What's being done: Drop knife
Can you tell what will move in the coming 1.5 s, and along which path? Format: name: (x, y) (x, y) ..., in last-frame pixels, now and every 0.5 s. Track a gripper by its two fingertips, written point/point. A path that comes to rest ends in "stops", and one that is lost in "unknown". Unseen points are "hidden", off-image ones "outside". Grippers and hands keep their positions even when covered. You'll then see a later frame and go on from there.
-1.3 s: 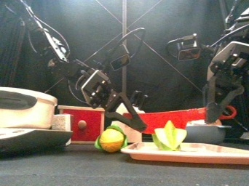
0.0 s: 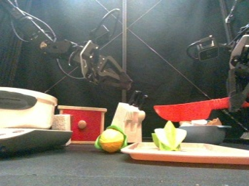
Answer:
red plastic knife: (202, 109) (215, 124) (228, 137) (241, 148)
left gripper: (131, 82)/(129, 88) (116, 69)/(114, 76) (109, 64)/(108, 72) (108, 65)/(107, 72)

